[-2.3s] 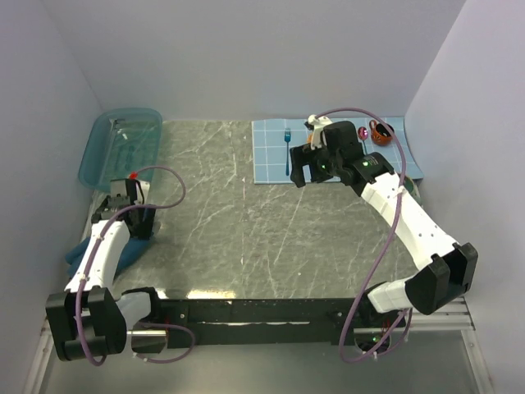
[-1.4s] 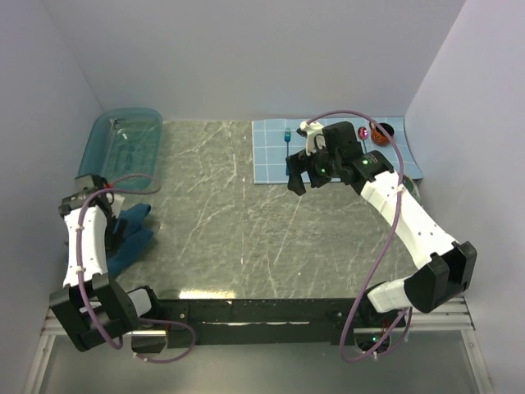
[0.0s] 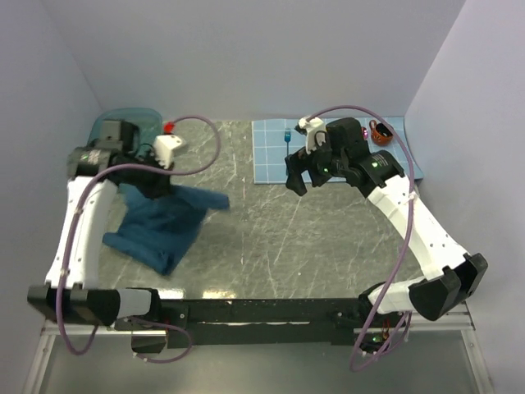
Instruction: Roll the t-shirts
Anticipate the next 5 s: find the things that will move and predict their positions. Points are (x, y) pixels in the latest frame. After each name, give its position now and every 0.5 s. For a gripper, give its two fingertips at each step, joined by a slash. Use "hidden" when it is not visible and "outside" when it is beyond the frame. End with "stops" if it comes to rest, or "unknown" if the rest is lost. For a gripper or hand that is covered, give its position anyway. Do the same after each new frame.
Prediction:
dark blue t-shirt: (160, 222) (191, 235) (195, 236) (195, 236) (195, 236) (195, 236) (199, 229) (221, 225) (244, 222) (252, 207) (250, 222)
robot's left gripper: (173, 192)/(173, 192) (197, 159)/(213, 165) (138, 210)/(160, 211) (131, 207)/(153, 207) (133, 210)/(154, 210) (133, 211)/(154, 211) (136, 213)/(156, 214) (147, 224)/(164, 226) (189, 218)/(196, 219) (193, 213)/(193, 213) (164, 193)/(164, 193)
robot's right gripper: (287, 185)/(309, 169) (304, 190)/(326, 175) (242, 209)/(249, 190) (241, 219)/(243, 200) (249, 225)/(251, 206) (254, 231)/(255, 214) (252, 202)/(252, 202) (287, 189)/(287, 189) (294, 191)/(294, 191) (306, 181)/(306, 181) (335, 183)/(335, 183)

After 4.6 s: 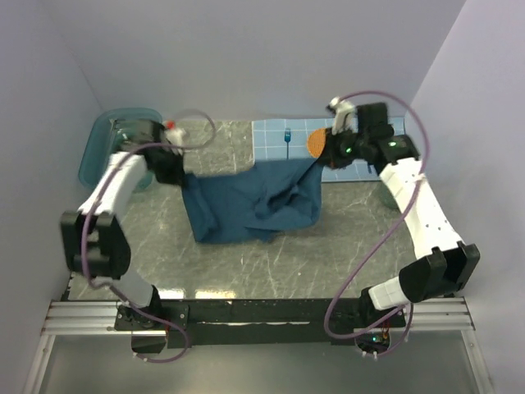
dark blue t-shirt: (255, 202) (248, 229) (244, 237) (244, 238) (244, 238) (244, 238) (244, 238) (244, 238) (246, 236) (247, 234) (249, 230)
robot's left gripper: (186, 187)/(186, 187) (159, 206)/(159, 206) (143, 184)/(158, 189) (153, 195)/(168, 199) (155, 207)/(169, 211) (155, 207)/(170, 211) (156, 209)/(170, 213) (156, 210)/(170, 214) (157, 210)/(172, 214) (166, 224)/(177, 227) (165, 211)/(165, 211)
robot's right gripper: (319, 161)/(319, 161) (331, 204)/(331, 204) (338, 175)/(347, 175) (300, 218)/(300, 212) (300, 241)/(298, 234) (302, 246)/(298, 238) (298, 249)/(295, 242) (289, 237)/(289, 237) (292, 175)/(292, 175) (291, 166)/(291, 166) (302, 159)/(302, 159)

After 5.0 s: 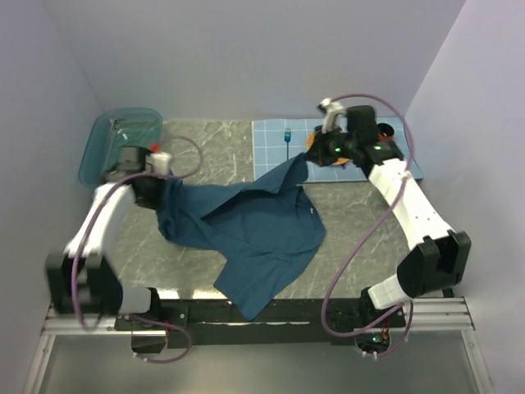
dark blue t-shirt: (249, 230) (234, 232) (237, 232) (238, 233) (237, 234) (243, 227) (237, 234) (236, 235) (235, 236) (235, 236) (242, 214)
robot's left gripper: (161, 207)/(161, 207) (132, 237)/(139, 239) (167, 204)/(177, 210) (168, 229)/(177, 235) (167, 242)/(170, 244) (168, 207)/(168, 207) (190, 263)/(192, 269) (151, 235)/(161, 243) (151, 244)/(160, 251) (155, 252)/(161, 257) (153, 206)/(153, 206)
robot's right gripper: (305, 156)/(305, 156) (332, 157)/(332, 157) (322, 150)/(322, 150) (320, 152)/(320, 152) (320, 155)/(320, 155) (322, 145)/(322, 145) (321, 144)/(321, 144) (322, 146)/(322, 146) (322, 146)/(322, 146) (322, 146)/(322, 146) (331, 119)/(331, 119)

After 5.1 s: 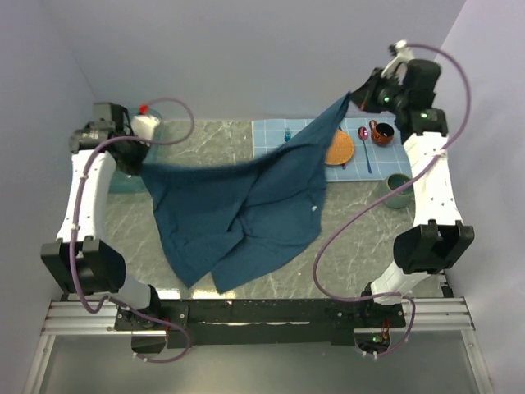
dark blue t-shirt: (244, 206) (243, 165) (238, 160) (249, 197) (257, 246) (252, 242) (249, 227) (244, 209) (243, 212) (243, 216) (242, 222)
robot's left gripper: (140, 171)/(140, 171) (98, 125)/(98, 125) (43, 99)/(43, 99) outside (17, 98)/(17, 98) (162, 143)/(162, 143) (164, 136)/(164, 136) (160, 131)/(160, 131) (164, 137)/(164, 137) (158, 144)/(158, 144) (156, 153)/(156, 153)
robot's right gripper: (350, 96)/(350, 96) (381, 70)/(381, 70) (422, 59)/(422, 59) (509, 143)/(509, 143) (492, 63)/(492, 63) (339, 122)/(339, 122) (335, 118)/(335, 118) (325, 116)/(325, 116) (331, 137)/(331, 137) (336, 153)/(336, 153) (330, 175)/(330, 175)

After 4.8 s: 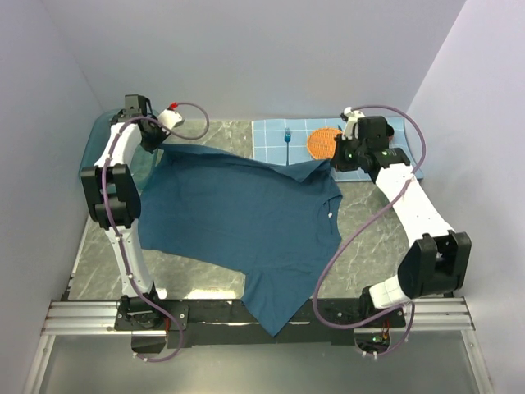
dark blue t-shirt: (243, 220) (242, 225) (242, 227) (242, 228) (242, 230) (242, 231) (242, 233) (241, 234) (241, 236) stops
robot's left gripper: (157, 148)/(157, 148) (155, 158)/(155, 158) (157, 167)/(157, 167) (151, 157)/(156, 164) (185, 193)/(185, 193) (209, 231)/(209, 231) (217, 254)/(217, 254) (201, 230)/(201, 230) (176, 204)/(178, 205) (173, 212)/(173, 212) (168, 221)/(168, 221)
robot's right gripper: (331, 164)/(331, 164) (329, 191)/(329, 191) (327, 207)/(327, 207) (319, 184)/(328, 185) (321, 184)/(329, 184) (324, 186)/(332, 185) (330, 183)/(339, 181) (325, 162)/(337, 160) (311, 178)/(323, 175) (321, 176)/(324, 175) (327, 185)/(327, 185)

